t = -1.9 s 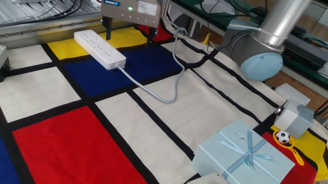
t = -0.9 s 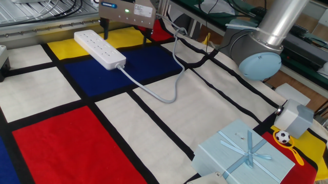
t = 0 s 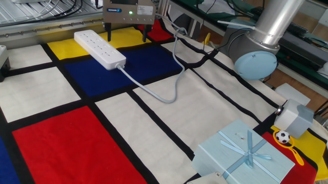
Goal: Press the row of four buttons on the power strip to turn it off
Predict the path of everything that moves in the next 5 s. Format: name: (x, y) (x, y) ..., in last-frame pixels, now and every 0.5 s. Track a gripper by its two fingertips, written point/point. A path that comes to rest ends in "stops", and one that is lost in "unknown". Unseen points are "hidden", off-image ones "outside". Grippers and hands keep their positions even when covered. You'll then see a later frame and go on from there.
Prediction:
gripper: (130, 42)/(123, 42) (131, 49)/(125, 48) (134, 52)/(127, 52) (134, 51)/(127, 52) stops

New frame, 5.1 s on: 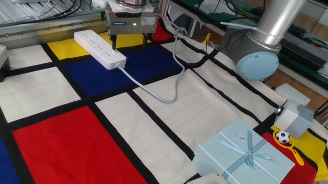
gripper: (132, 49)/(126, 49) (126, 44)/(119, 44) (122, 43)/(116, 43) (123, 46)/(117, 46) stops

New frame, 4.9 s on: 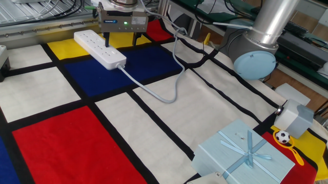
gripper: (123, 47)/(117, 47) (124, 47)/(118, 47) (123, 43)/(116, 43) (120, 39)/(114, 39) (124, 38)/(111, 37) (125, 39)/(112, 38) (120, 41)/(107, 40) stops

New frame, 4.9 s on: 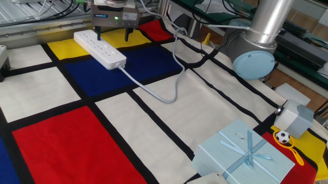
gripper: (118, 41)/(106, 40) (119, 41)/(106, 41) (120, 41)/(107, 41) (116, 39)/(109, 38) (111, 37)/(104, 36) (106, 35)/(100, 34) stops

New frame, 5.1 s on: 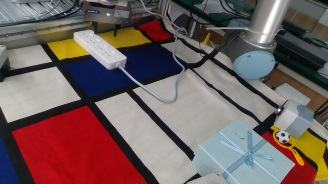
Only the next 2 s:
gripper: (108, 35)/(102, 35) (112, 36)/(106, 35) (108, 44)/(106, 44) (64, 32)/(62, 31) (47, 31)/(46, 30)

